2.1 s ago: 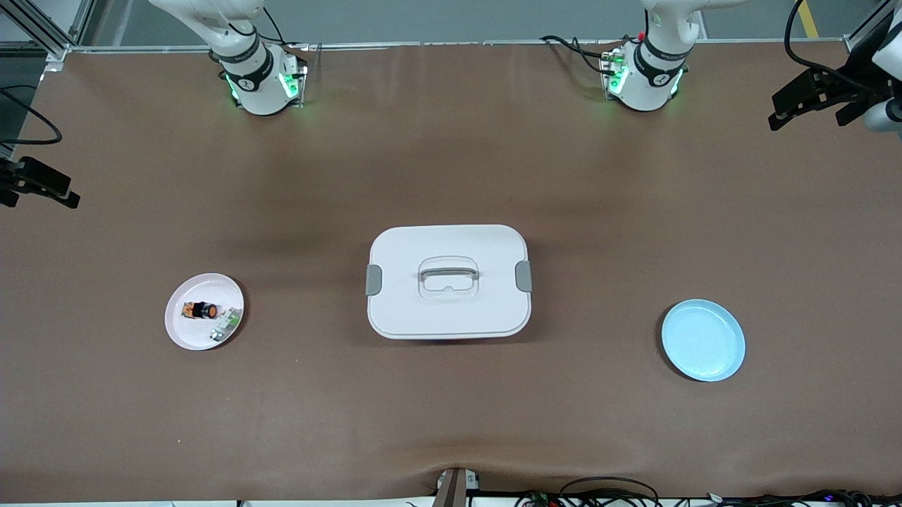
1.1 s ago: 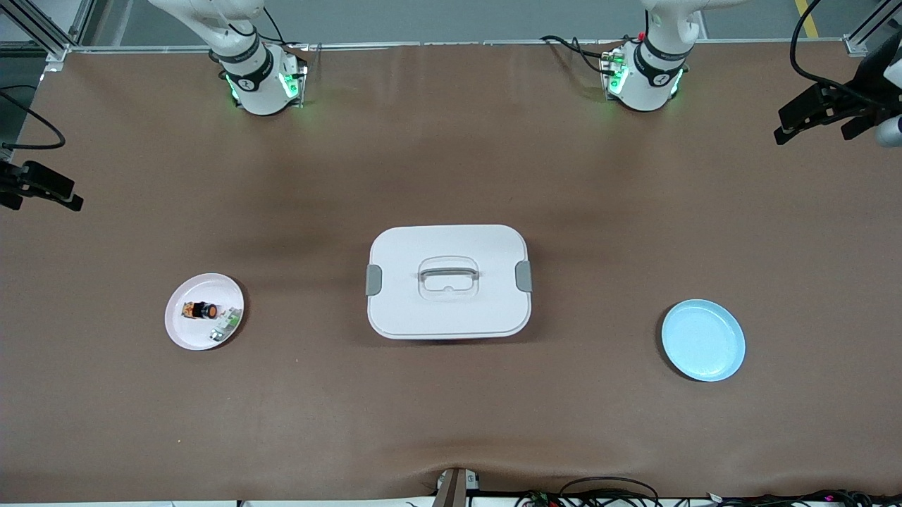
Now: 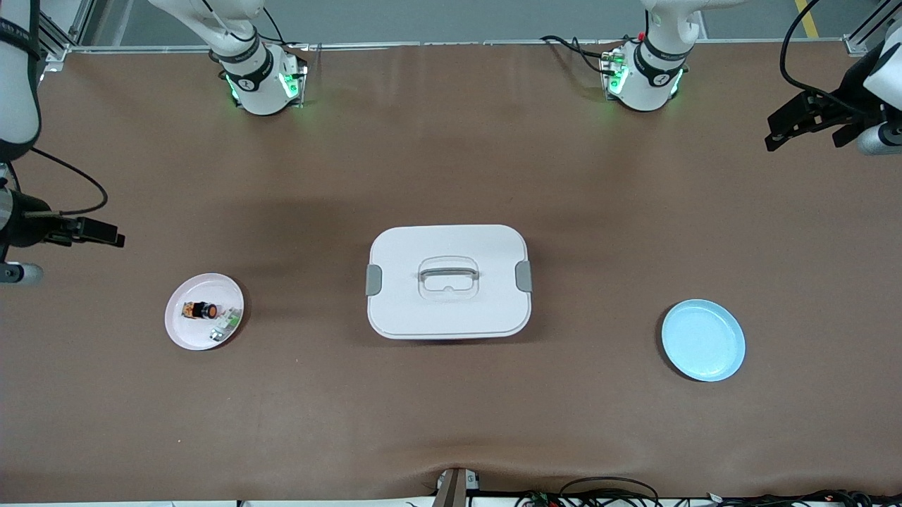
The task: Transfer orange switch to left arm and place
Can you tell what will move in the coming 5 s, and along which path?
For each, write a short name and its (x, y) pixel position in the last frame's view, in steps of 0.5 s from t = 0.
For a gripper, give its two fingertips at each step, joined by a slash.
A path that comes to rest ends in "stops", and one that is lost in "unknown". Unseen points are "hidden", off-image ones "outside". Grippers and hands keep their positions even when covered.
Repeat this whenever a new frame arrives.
robot's left gripper: (771, 146)/(833, 142) (772, 142)/(835, 138) (772, 142)/(835, 138) (780, 142)/(842, 137) (772, 141)/(835, 137) (751, 139)/(815, 138) (749, 134)/(814, 133) (753, 133)/(818, 132) (763, 135)/(827, 132) (771, 137)/(835, 133) (762, 145)/(824, 143)
robot's right gripper: (72, 240)/(120, 241) (101, 279)/(146, 280) (120, 308)/(161, 310) (143, 315)/(182, 317) (155, 313)/(193, 315) (166, 310)/(203, 313) (176, 303)/(212, 305) (179, 307)/(215, 309) (182, 306)/(217, 309) stops

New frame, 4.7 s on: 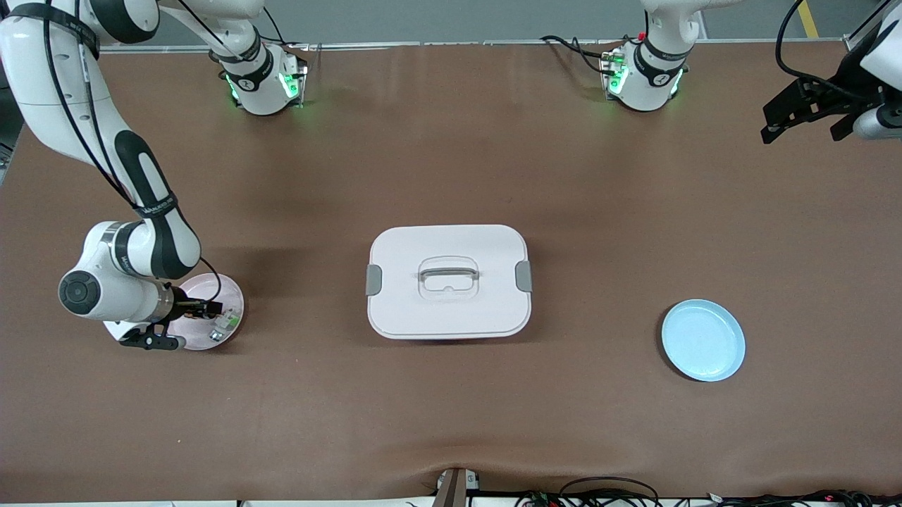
orange and black switch: (200, 310) (201, 309) (192, 297) (183, 275) (208, 259) (255, 242) (301, 225) (344, 219) (398, 216) (435, 209) (444, 205)
robot's left gripper: (767, 138)/(831, 135) (761, 146)/(824, 144) (762, 147)/(824, 145) (761, 154)/(823, 151) (719, 148)/(774, 151) (659, 145)/(709, 156) (601, 143)/(649, 161) (533, 157)/(581, 173) (469, 168)/(517, 175) (460, 183)/(506, 186) (441, 206)/(484, 210)
robot's right gripper: (183, 306)/(217, 309) (189, 306)/(216, 309) (184, 294)/(211, 297) (155, 264)/(186, 269) (188, 248)/(219, 256) (248, 234)/(273, 249) (312, 212)/(334, 233) (340, 205)/(358, 232) (417, 204)/(430, 236) (440, 200)/(452, 233) (453, 195)/(465, 228)

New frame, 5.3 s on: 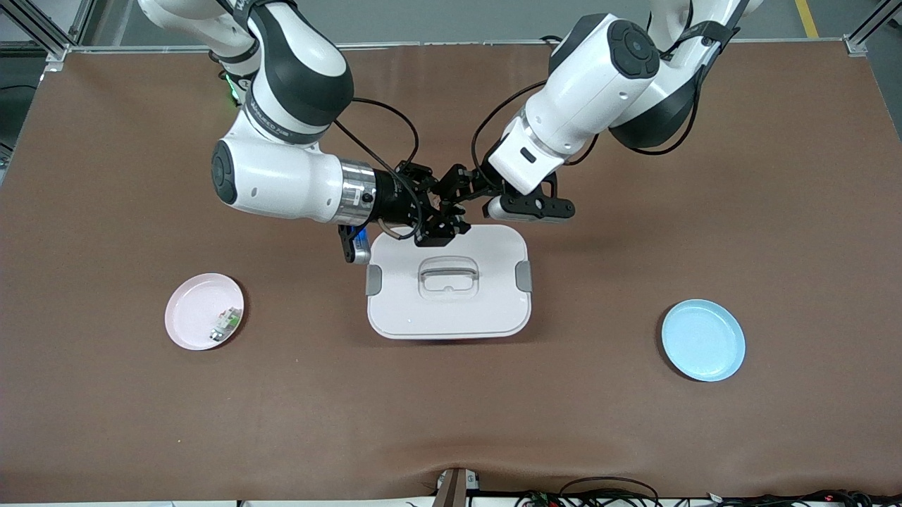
orange and black switch: (448, 203) (448, 203) (449, 202) (451, 201) (451, 201) (452, 204) (460, 214) (503, 234) (575, 267) (640, 298) (672, 318)
robot's left gripper: (443, 208)/(483, 212) (444, 208)/(477, 211) (439, 204)/(471, 208) (438, 202)/(460, 205) (440, 203)/(457, 205) (441, 204)/(458, 206) (445, 206)/(461, 208) (486, 215)/(502, 217) (564, 251)/(580, 251) (642, 285)/(658, 288) (667, 303)/(683, 309)
robot's right gripper: (455, 193)/(467, 226) (454, 194)/(466, 227) (455, 194)/(467, 226) (456, 192)/(469, 225) (456, 193)/(469, 225) (455, 191)/(468, 227) (448, 190)/(464, 233) (427, 197)/(443, 241) (354, 202)/(382, 234) (286, 210)/(327, 223) (215, 230)/(257, 232)

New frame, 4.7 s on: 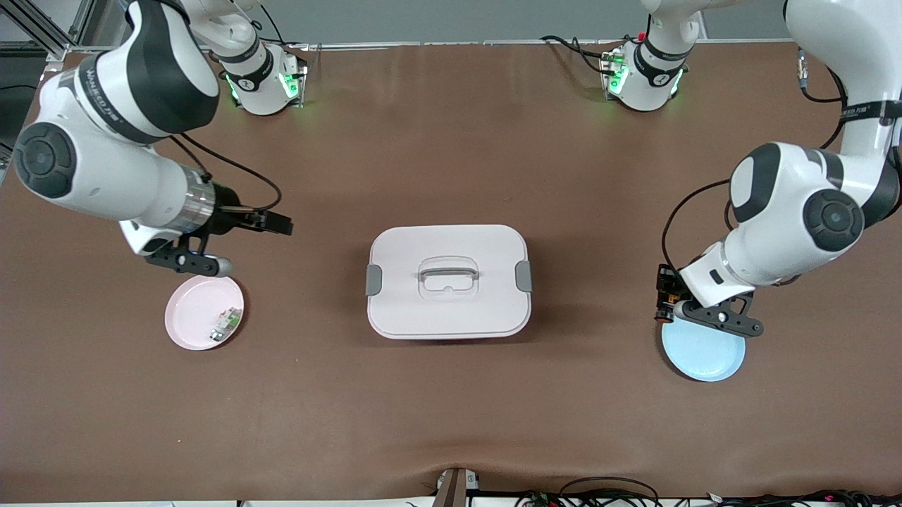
orange and black switch: (665, 308) (679, 327) (701, 337) (706, 340) stops
robot's left gripper: (662, 293)/(678, 298) (675, 312)/(690, 320) (706, 324)/(718, 334) (713, 329)/(722, 341) (710, 334)/(717, 347) (714, 325)/(735, 359) (718, 319)/(752, 352) (720, 301)/(767, 322) (742, 268)/(799, 275) (757, 220)/(821, 221) (746, 191)/(811, 193)
robot's right gripper: (247, 221)/(290, 228) (182, 229)/(224, 232) (128, 229)/(172, 230) (68, 219)/(119, 221) (50, 217)/(103, 220) (37, 217)/(91, 220) (20, 216)/(77, 220) (17, 211)/(75, 214) (9, 191)/(69, 192) outside/(58, 176) (16, 207)/(72, 206)

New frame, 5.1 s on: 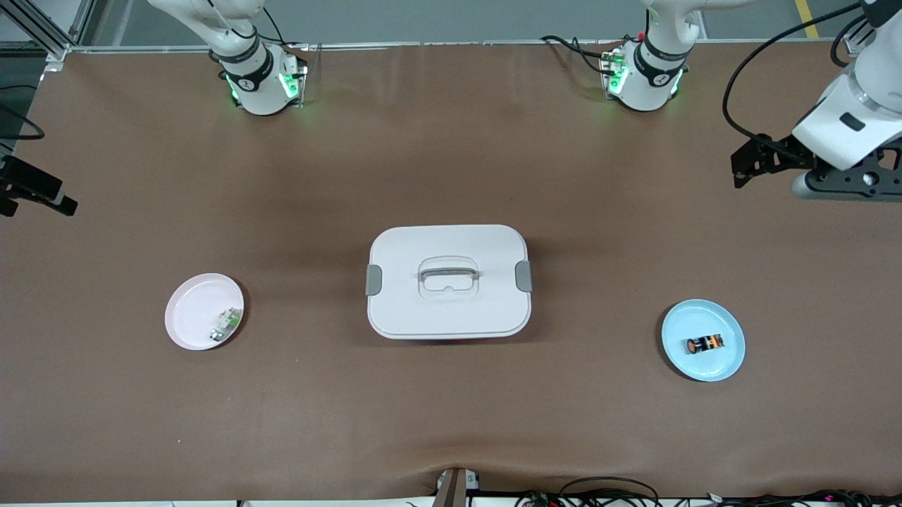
robot's left gripper: (740, 183)/(803, 185) (735, 150)/(796, 151) (737, 139)/(798, 139) (756, 141)/(817, 138) (774, 141)/(835, 135) (784, 134)/(845, 127) (785, 127)/(847, 119) stops
robot's right gripper: (18, 211)/(73, 210) (14, 218)/(66, 220) (3, 219)/(56, 224) (11, 225)/(65, 229) (18, 227)/(73, 232) (16, 227)/(71, 233) (1, 224)/(56, 232) (5, 225)/(60, 233) (28, 230)/(83, 235) (44, 238)/(99, 241) (51, 242)/(104, 246)

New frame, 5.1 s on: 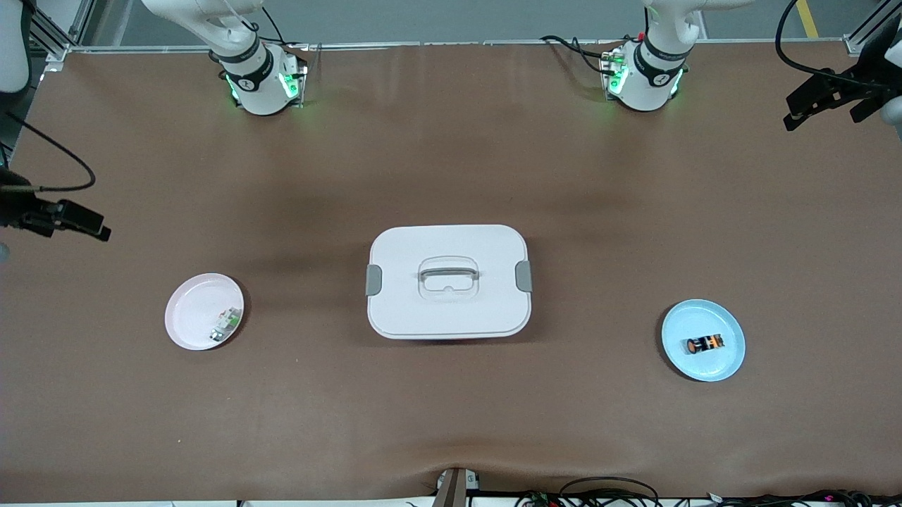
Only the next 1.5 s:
robot's right gripper: (54, 232)/(106, 236) (42, 201)/(96, 203) stops

